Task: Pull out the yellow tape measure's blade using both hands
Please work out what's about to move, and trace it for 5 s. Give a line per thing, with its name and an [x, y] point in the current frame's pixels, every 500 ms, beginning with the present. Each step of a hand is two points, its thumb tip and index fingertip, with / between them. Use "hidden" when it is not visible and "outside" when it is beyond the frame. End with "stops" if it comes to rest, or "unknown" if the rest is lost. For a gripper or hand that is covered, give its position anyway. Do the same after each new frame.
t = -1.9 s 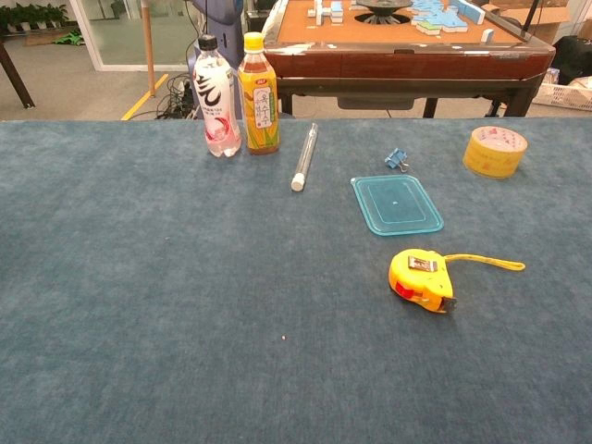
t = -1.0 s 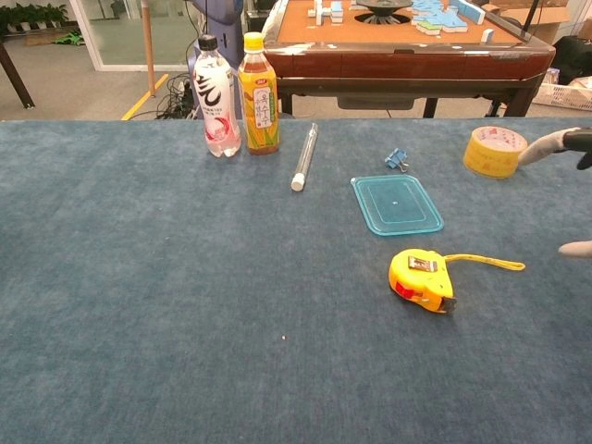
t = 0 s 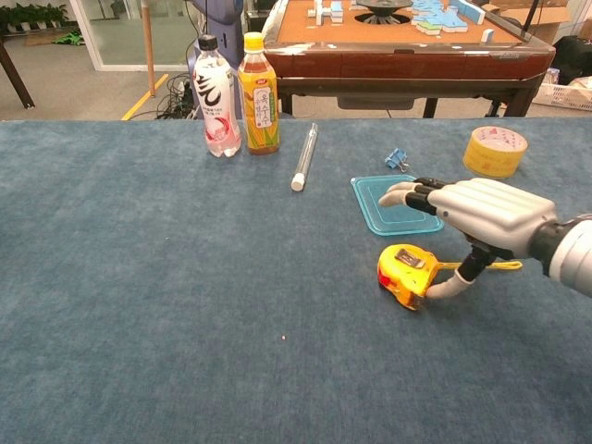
yellow tape measure: [408, 274] [389, 268] [389, 268] [389, 268] [387, 265] [342, 210] [293, 167] [262, 159] [234, 163] [216, 166] [207, 166]
left robot hand: outside outside outside outside outside outside [88, 157]/[90, 72] [124, 161]/[122, 83] [158, 166]/[147, 95] [173, 169]/[157, 101] [179, 170]/[160, 105]
right robot hand: [427, 292]/[380, 203] [386, 289]/[343, 199] [405, 296]/[375, 237] [398, 294]/[370, 238] [391, 290]/[369, 239] [346, 238]/[329, 183] [295, 196]/[289, 137] [261, 187]/[265, 129] [232, 191]/[244, 133] [212, 193]/[228, 138] [202, 193]/[218, 138]

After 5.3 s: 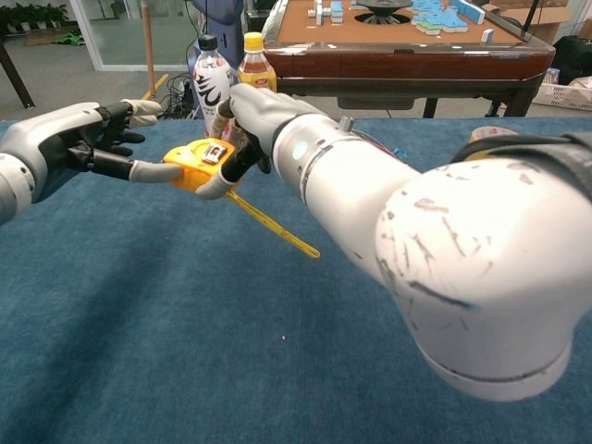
yellow tape measure: [203, 166] [204, 165] [205, 162] [208, 159] [213, 157] [215, 155] [216, 154] [223, 152] [233, 150] [271, 154] [336, 160]
left robot hand: [180, 171]/[160, 108] [180, 169]/[158, 107] [172, 168]/[149, 106] [161, 160]/[137, 99] [144, 148]/[116, 89] [128, 142]/[114, 105] [112, 137]/[113, 122] [105, 130]/[108, 125] [99, 125]/[104, 126] [78, 117]/[83, 119] [71, 118]/[76, 119]
right robot hand: [197, 192]/[214, 138] [200, 191]/[216, 137] [202, 187]/[218, 135] [206, 184]/[222, 131] [213, 182]/[228, 129] [217, 181]/[231, 127] [220, 179]/[234, 126] [228, 177]/[241, 125] [239, 175]/[251, 123] [282, 181]/[289, 129] [350, 186]/[351, 134]

